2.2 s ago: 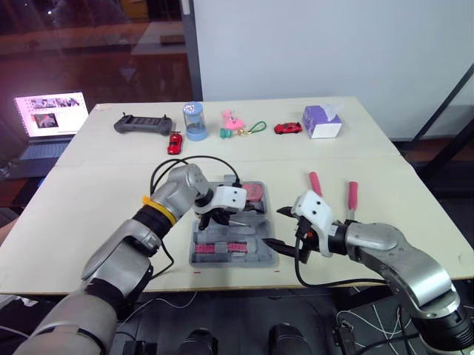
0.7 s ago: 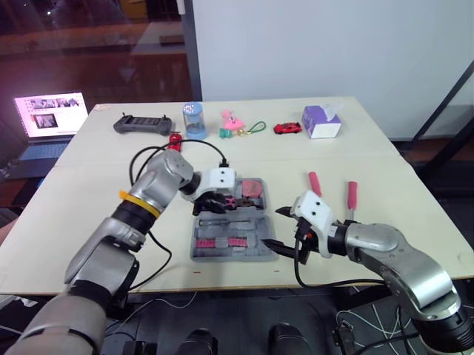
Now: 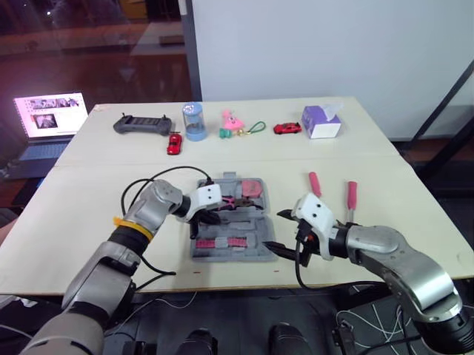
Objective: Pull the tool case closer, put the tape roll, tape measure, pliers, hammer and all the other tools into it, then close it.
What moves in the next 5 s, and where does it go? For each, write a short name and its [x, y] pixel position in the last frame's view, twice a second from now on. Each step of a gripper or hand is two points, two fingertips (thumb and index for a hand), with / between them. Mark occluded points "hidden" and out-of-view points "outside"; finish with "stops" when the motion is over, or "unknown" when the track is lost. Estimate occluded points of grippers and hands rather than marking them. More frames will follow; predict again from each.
pink-handled hammer: [353, 208] [350, 207] [350, 207] [354, 208] [353, 208] [353, 208] [348, 206] [363, 206] [270, 170] [248, 196] [227, 221]
left gripper: [221, 219]/[220, 223] [218, 203]/[217, 206] [173, 201]/[176, 208] [119, 232]/[127, 248] [127, 229]/[142, 257] [176, 212]/[190, 246] [178, 212]/[191, 246] [179, 200]/[194, 233] [156, 215]/[168, 245] [153, 223]/[165, 254] [151, 231]/[161, 262]
right gripper: [276, 214]/[262, 243] [284, 212]/[269, 240] [316, 212]/[298, 236] [352, 218]/[330, 232] [355, 220]/[335, 223] [362, 213]/[338, 212] [350, 215]/[342, 215] [363, 213]/[356, 214] [280, 177]/[276, 182] [261, 198]/[258, 203] [242, 219]/[240, 224]

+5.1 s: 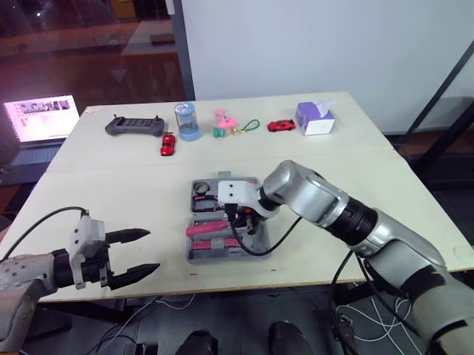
pink-handled hammer: [222, 226] [222, 229] [221, 230] [221, 231] [222, 231] [222, 233] stops
left gripper: [150, 232]/[161, 264] [152, 232]/[162, 265] [153, 233]/[163, 266] [153, 234]/[163, 266] [153, 233]/[163, 265] [153, 231]/[164, 263] [153, 230]/[164, 262] [150, 230]/[161, 260] [120, 230]/[135, 258] [73, 247]/[94, 270] [111, 238]/[129, 265]
right gripper: [238, 223]/[236, 228] [238, 225]/[236, 230] [238, 227]/[236, 232] [238, 228]/[236, 233] [234, 229]/[232, 234] [228, 230]/[226, 234] [222, 231]/[221, 235] [224, 222]/[223, 226] [264, 187]/[259, 193] [352, 221]/[329, 238] [339, 211]/[317, 221]

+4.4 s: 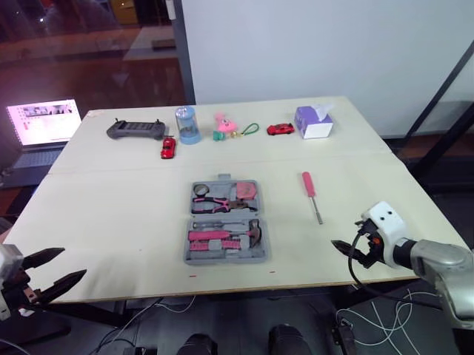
pink-handled screwdriver: [313, 197] [312, 197] [311, 197] [309, 196] [288, 197] [245, 214] [223, 240] [218, 249] [220, 253] stops
left gripper: [65, 249]/[87, 271] [103, 240]/[122, 266] [141, 231]/[157, 262] [163, 226]/[177, 259] [154, 228]/[168, 261] [135, 238]/[146, 270] [130, 247]/[139, 281] [136, 246]/[145, 282] [136, 246]/[145, 281] [136, 245]/[146, 279] [136, 243]/[146, 277]
right gripper: [355, 223]/[331, 242] [341, 213]/[320, 225] [328, 203]/[308, 208] [316, 196]/[303, 197] [290, 195]/[286, 200] [251, 210]/[249, 218] [233, 237]/[231, 243] [222, 247]/[221, 252] stops
human hand: outside outside outside outside outside outside outside outside outside [6, 169]/[12, 163] [49, 162]/[59, 148]

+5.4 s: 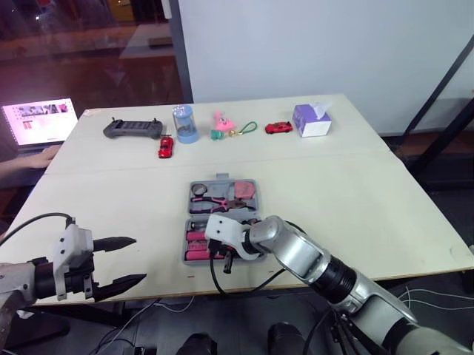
grey tool case: [224, 223] [226, 223] [225, 223] [224, 223] [226, 236] [228, 247] [228, 244] stops
pink-handled hammer: [223, 235] [224, 234] [224, 235] [224, 235] [225, 250] [225, 261] [227, 258] stops
pink-handled screwdriver: [221, 254] [222, 254] [222, 254] [222, 255] [225, 272] [227, 286] [228, 282] stops
clear tester screwdriver: [216, 226] [218, 225] [217, 225] [217, 226] [218, 239] [218, 250] [220, 247] stops
pink and black pliers: [222, 205] [224, 204] [223, 204] [222, 205] [223, 217] [221, 227] [225, 224] stops
black tape roll: [199, 190] [201, 189] [200, 190] [199, 191] [199, 201] [196, 211] [200, 207] stops
pink tape measure: [244, 189] [246, 190] [245, 190] [244, 190] [245, 200] [245, 208] [248, 207] stops
left gripper: [137, 240]/[147, 275] [139, 232]/[153, 263] [164, 225]/[170, 242] [190, 218]/[188, 222] [192, 230]/[190, 233] [192, 243]/[189, 246] [194, 237]/[192, 240] [191, 235]/[189, 238] [175, 233]/[174, 236] [184, 244]/[183, 247] [200, 257]/[199, 260]
right gripper: [220, 251]/[218, 254] [221, 246]/[220, 249] [239, 230]/[237, 234] [256, 214]/[255, 218] [259, 225]/[257, 229] [260, 232]/[258, 236] [261, 232]/[260, 236] [264, 227]/[262, 231] [274, 214]/[273, 217] [267, 211]/[266, 214] [255, 211]/[256, 214]

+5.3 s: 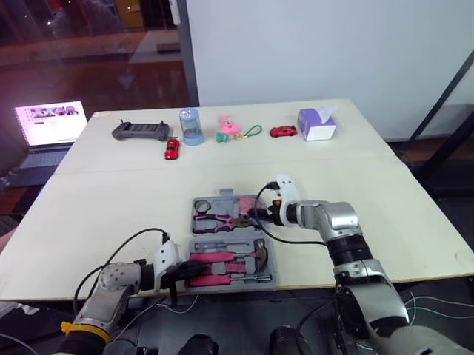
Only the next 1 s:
black tape roll: [202, 207] [197, 208] [192, 203]
pink tape measure: [250, 206] [245, 206] [242, 200]
right gripper: [248, 211]/[250, 214] [241, 200]/[245, 205] [236, 193]/[241, 197]

